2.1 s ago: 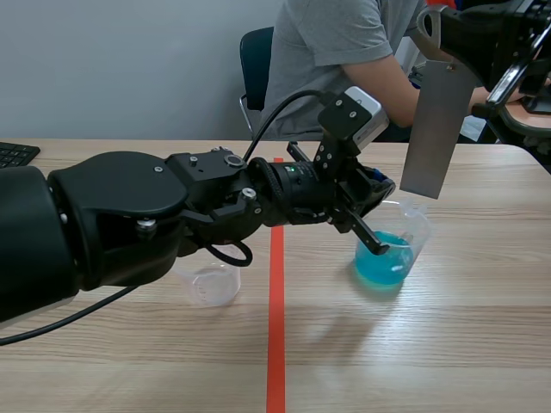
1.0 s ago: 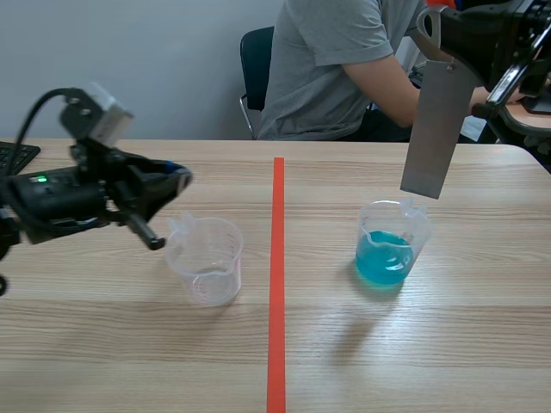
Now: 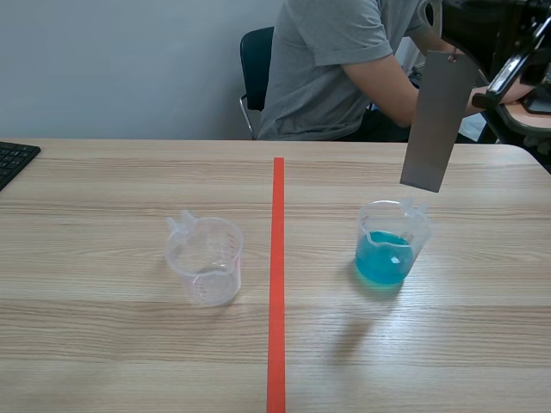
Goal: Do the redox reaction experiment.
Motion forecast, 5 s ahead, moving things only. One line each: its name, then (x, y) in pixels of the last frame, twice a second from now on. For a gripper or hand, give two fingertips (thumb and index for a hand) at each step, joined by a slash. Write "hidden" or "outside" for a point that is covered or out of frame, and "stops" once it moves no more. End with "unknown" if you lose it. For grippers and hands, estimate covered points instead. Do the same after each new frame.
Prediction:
metal plate with red clip: (438, 108) (368, 88) (268, 95) (187, 114) (161, 136) (167, 167) (185, 193) (202, 210) (199, 221) (175, 247) (170, 252)
robot's right gripper: (428, 8)/(430, 6) outside outside (98, 14)/(100, 12) (84, 25)/(85, 22) (116, 82)/(117, 80) (141, 131)/(142, 130) (167, 150)/(168, 148) (166, 164)/(173, 151) (108, 230)/(146, 148) (104, 272)/(160, 164)

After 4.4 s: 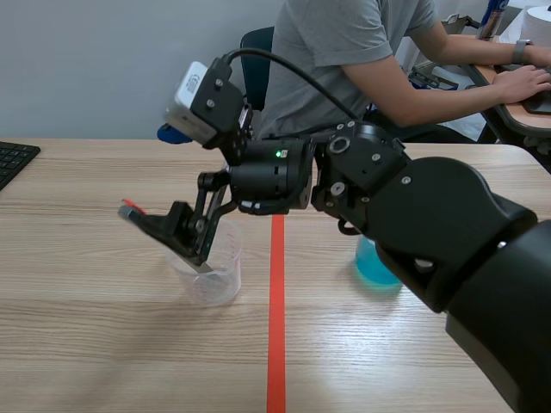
metal plate with red clip: (176, 246) (171, 251) (167, 255) (164, 259) stops
hand on the left: (535, 71)/(549, 73) (535, 71)/(549, 73) (535, 71)/(549, 73) (534, 71)/(549, 73) (529, 69)/(545, 72) (528, 68)/(543, 71) (534, 71)/(549, 77) (535, 71)/(549, 73) (535, 71)/(549, 73) (535, 71)/(549, 73) (388, 104)/(385, 105)
robot's left gripper: outside outside outside outside outside/(42, 290) (4, 205)/(64, 247) outside/(49, 235) outside/(48, 251) outside/(46, 263) stops
robot's right gripper: (128, 208)/(163, 139) (69, 265)/(124, 157) (289, 235)/(346, 151) (448, 251)/(519, 181) (478, 254)/outside (478, 254)/outside (478, 255)/outside (477, 259)/outside stops

